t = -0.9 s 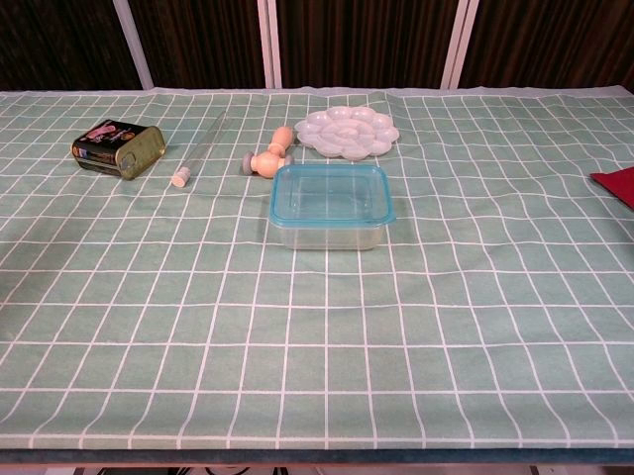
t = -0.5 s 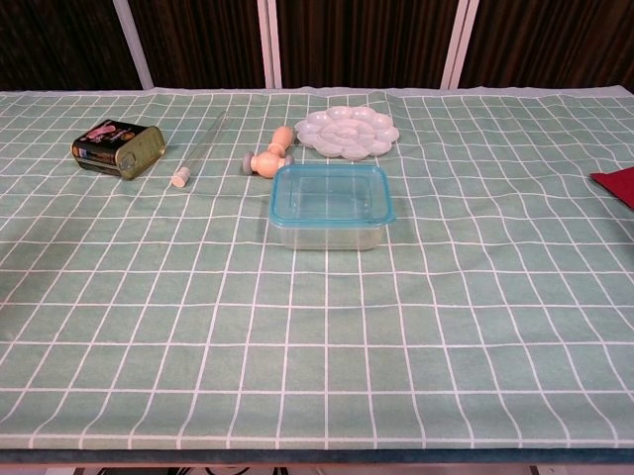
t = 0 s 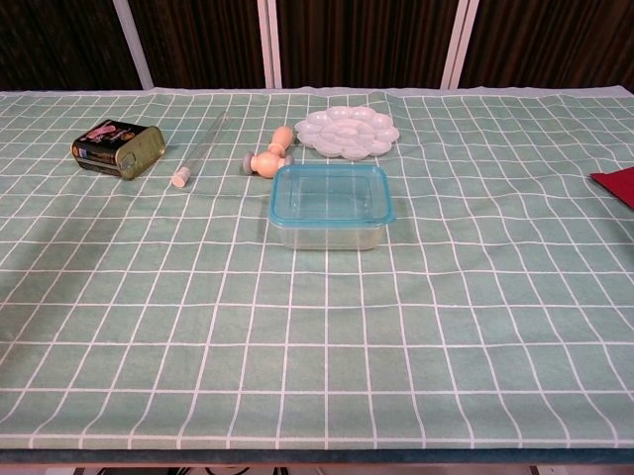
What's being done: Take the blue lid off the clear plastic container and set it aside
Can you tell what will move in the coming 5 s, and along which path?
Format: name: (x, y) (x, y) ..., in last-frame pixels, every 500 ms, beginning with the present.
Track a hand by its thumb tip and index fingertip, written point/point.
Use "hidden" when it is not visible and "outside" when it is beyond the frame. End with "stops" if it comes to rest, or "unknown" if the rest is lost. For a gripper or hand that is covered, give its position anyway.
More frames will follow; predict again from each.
blue plastic lid: (331, 195) (331, 195) (331, 195) (334, 193) (341, 193) (376, 203) (397, 215) (412, 226) (423, 233) stops
clear plastic container: (330, 210) (330, 210) (330, 210) (333, 208) (340, 208) (374, 218) (395, 230) (409, 240) (420, 247) stops
left robot hand: outside (75, 204)/(98, 83) (244, 220)/(265, 116) (301, 235)/(316, 143) (337, 244)/(348, 161) (367, 255)/(400, 174) (380, 266)/(431, 187) (390, 276)/(450, 198) (400, 285)/(461, 205) stops
right robot hand: outside outside outside outside outside outside outside (504, 285)/(487, 155) (469, 293)/(460, 164) (464, 285)/(461, 154) (464, 282)/(466, 152)

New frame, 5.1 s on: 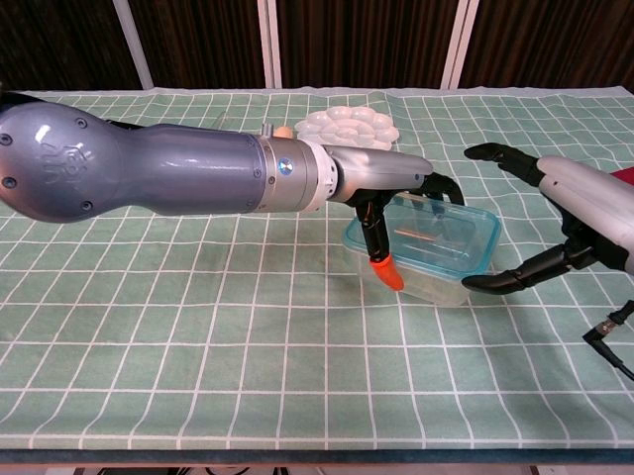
blue plastic lid: (423, 235) (423, 237) (417, 237) (409, 235) (429, 238) (432, 231) (437, 220) (462, 229) (475, 222) (529, 219) (552, 241)
clear plastic container: (420, 249) (420, 252) (415, 252) (407, 258) (426, 264) (428, 263) (423, 258) (416, 260) (410, 261) stops
left robot hand: (400, 288)/(460, 207) (403, 291)/(461, 211) (398, 291)/(455, 212) (386, 294)/(448, 217) (411, 298)/(466, 216) (412, 292)/(470, 203) (403, 284)/(464, 190) (377, 259)/(440, 158) (319, 213)/(380, 99) (236, 181)/(295, 53) (114, 182)/(176, 37)
right robot hand: (464, 282)/(467, 152) (469, 280)/(474, 147) (463, 277)/(474, 144) (447, 261)/(466, 128) (465, 268)/(470, 135) (464, 263)/(466, 156) (462, 246)/(481, 206) (458, 230)/(489, 230) (452, 186)/(487, 193) (521, 153)/(544, 91) outside

